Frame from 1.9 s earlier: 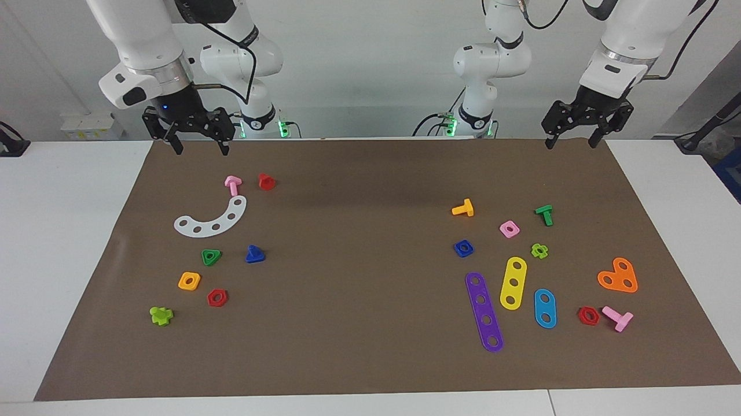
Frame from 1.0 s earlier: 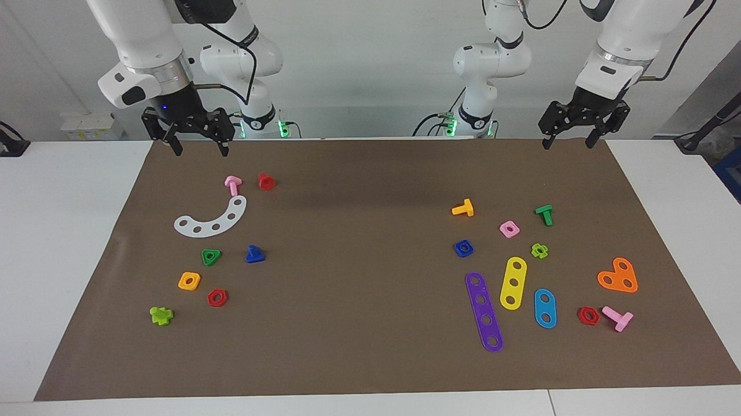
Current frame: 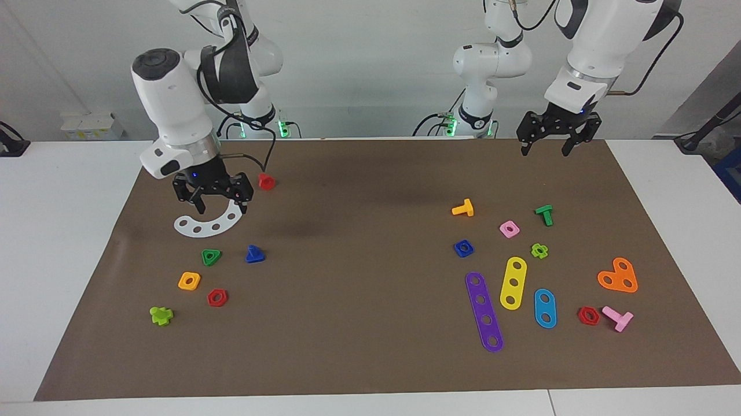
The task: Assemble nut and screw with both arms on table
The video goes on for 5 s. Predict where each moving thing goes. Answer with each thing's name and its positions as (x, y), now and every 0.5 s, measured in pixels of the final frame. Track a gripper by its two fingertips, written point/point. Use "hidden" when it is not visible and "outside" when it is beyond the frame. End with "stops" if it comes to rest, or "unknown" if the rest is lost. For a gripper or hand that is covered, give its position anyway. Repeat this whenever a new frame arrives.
blue triangular-head screw: (255, 254) (255, 254) (255, 254) (255, 254) (257, 255) (277, 252) (328, 237) (360, 226) stops
robot's left gripper: (521, 157)/(558, 157) (510, 183)/(544, 181) (495, 210)/(526, 207) (479, 230)/(506, 224) (466, 243)/(489, 234) (458, 252)/(479, 243) (456, 256)/(476, 247) (456, 255)/(474, 248) (458, 255)/(472, 249) stops
robot's right gripper: (211, 218)/(249, 217) (231, 252)/(265, 251) (240, 260)/(272, 258) (242, 256)/(273, 254) (248, 258)/(263, 256) (265, 257)/(272, 256) (331, 236)/(338, 236) (356, 227)/(362, 228) (363, 230)/(369, 230) (338, 227)/(366, 231) (268, 213)/(300, 217)

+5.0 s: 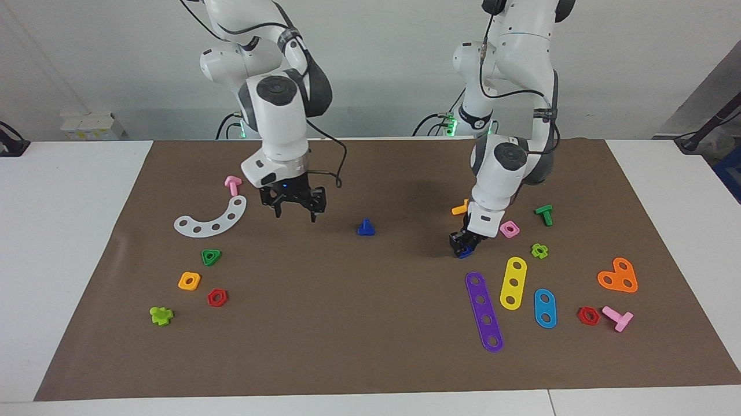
blue square nut: (463, 248) (438, 246) (410, 233) (379, 224) (368, 220) stops
robot's left gripper: (457, 255)/(469, 250) (430, 250)/(443, 245) (402, 238)/(417, 234) (371, 228)/(387, 226) (360, 224)/(375, 223) (358, 225)/(373, 224) (358, 229)/(373, 228) (353, 229)/(378, 226) (351, 229)/(379, 226) (357, 227)/(386, 223) (373, 208)/(404, 203)
robot's right gripper: (271, 213)/(303, 218) (196, 197)/(234, 200) (165, 172)/(206, 175) (171, 173)/(212, 175) (176, 170)/(217, 172) (177, 170)/(217, 172) (177, 170)/(218, 172) (177, 170)/(218, 172) (177, 169)/(218, 172) (189, 169)/(230, 170) (186, 169)/(227, 170)

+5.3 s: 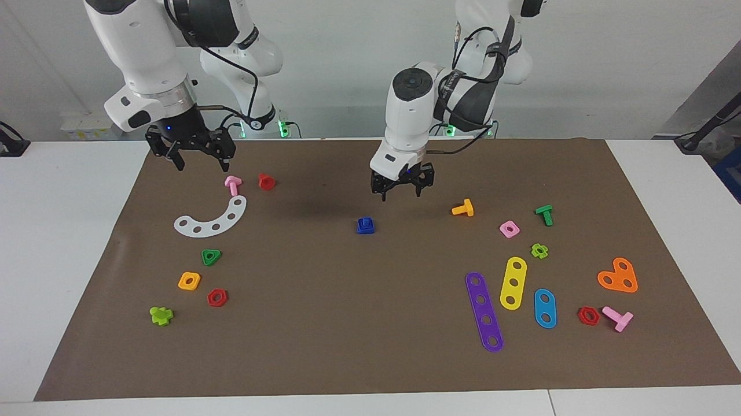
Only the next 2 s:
robot's left gripper: (388, 198)/(420, 194) (427, 185)/(462, 182) (487, 171)/(523, 168) (524, 160)/(560, 154) (535, 159)/(572, 151)

